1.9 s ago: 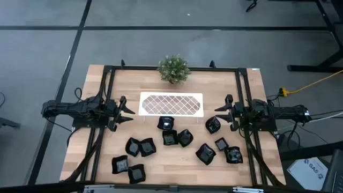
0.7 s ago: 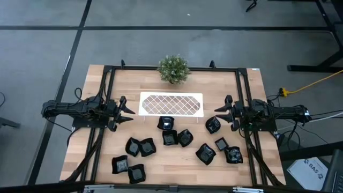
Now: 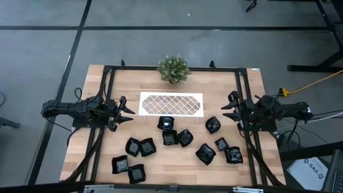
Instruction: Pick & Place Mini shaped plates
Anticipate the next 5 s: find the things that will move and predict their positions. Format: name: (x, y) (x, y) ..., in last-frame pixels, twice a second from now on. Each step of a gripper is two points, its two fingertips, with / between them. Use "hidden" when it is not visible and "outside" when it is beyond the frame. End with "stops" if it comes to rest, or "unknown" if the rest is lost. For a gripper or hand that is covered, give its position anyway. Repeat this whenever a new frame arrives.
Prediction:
robot's right gripper: (221, 114)/(219, 109) (212, 119)/(211, 114) (209, 130)/(207, 126) (210, 137)/(209, 133) (210, 142)/(208, 138) (212, 141)/(210, 136) (215, 139)/(213, 134) (214, 139)/(213, 134) (214, 136)/(213, 131) (215, 133)/(214, 129) (212, 133)/(211, 128)

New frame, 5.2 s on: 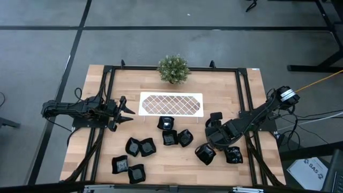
black curved mini plate: (213, 125) (213, 125) (213, 125) (213, 125) (213, 125) (213, 125) (213, 125) (216, 124) (219, 122) (218, 117) (216, 111)
robot's right gripper: (211, 131)/(210, 127) (211, 131)/(210, 127) (211, 132)/(211, 127) (214, 136)/(213, 131) (213, 136)/(212, 131) (213, 136)/(212, 131) (212, 136)/(212, 131) (212, 133)/(212, 133) (216, 129)/(216, 129) (215, 122)/(215, 122) (213, 119)/(213, 119)

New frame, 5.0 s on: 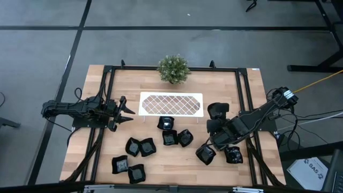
black curved mini plate: (216, 111) (213, 110) (203, 111) (195, 107) stops
robot's right gripper: (213, 119)/(213, 119) (212, 118)/(212, 118) (203, 120)/(203, 120) (195, 115)/(195, 115) (194, 113)/(194, 113) (195, 112)/(195, 112) (194, 112)/(194, 112) (193, 116)/(192, 113) (196, 138)/(195, 134) (204, 156)/(203, 152) (204, 166)/(203, 162)

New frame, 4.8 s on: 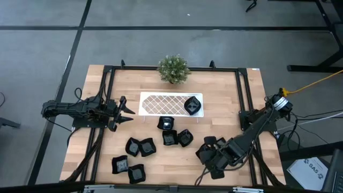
black curved mini plate: (206, 154) (206, 154) (206, 154) (206, 153) (205, 151) (206, 148) (207, 146) (205, 146) (201, 145) (191, 142) (188, 125)
robot's right gripper: (204, 162)/(203, 157) (203, 168)/(202, 164) (203, 166)/(203, 162) (205, 163)/(205, 159) (205, 160)/(205, 160) (206, 159)/(206, 158) (206, 155)/(206, 155) (205, 155)/(205, 155) (203, 152)/(203, 152) (192, 150)/(192, 150) (190, 138)/(190, 138)

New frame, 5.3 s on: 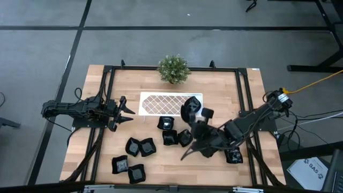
black curved mini plate: (188, 114) (192, 106) stops
robot's right gripper: (188, 122)/(188, 122) (192, 112)/(192, 112) (193, 110)/(194, 110) (192, 111)/(192, 110) (191, 111)/(192, 110) (191, 116)/(194, 113) (193, 135)/(194, 131) (200, 153)/(200, 148) (203, 155)/(203, 150) (203, 157)/(203, 153) (203, 158)/(203, 154)

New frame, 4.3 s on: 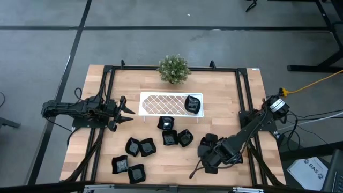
black curved mini plate: (207, 147) (207, 147) (207, 147) (205, 149) (199, 151) (186, 154) (177, 148) (170, 128) (171, 118) (172, 109) (172, 101)
robot's right gripper: (203, 157)/(203, 153) (203, 157)/(203, 153) (203, 157)/(203, 155) (204, 156)/(204, 156) (201, 157)/(201, 157) (188, 160)/(188, 160) (180, 154)/(180, 154) (172, 129)/(172, 129) (175, 111)/(175, 111) (174, 107)/(174, 107) (173, 107)/(173, 107)

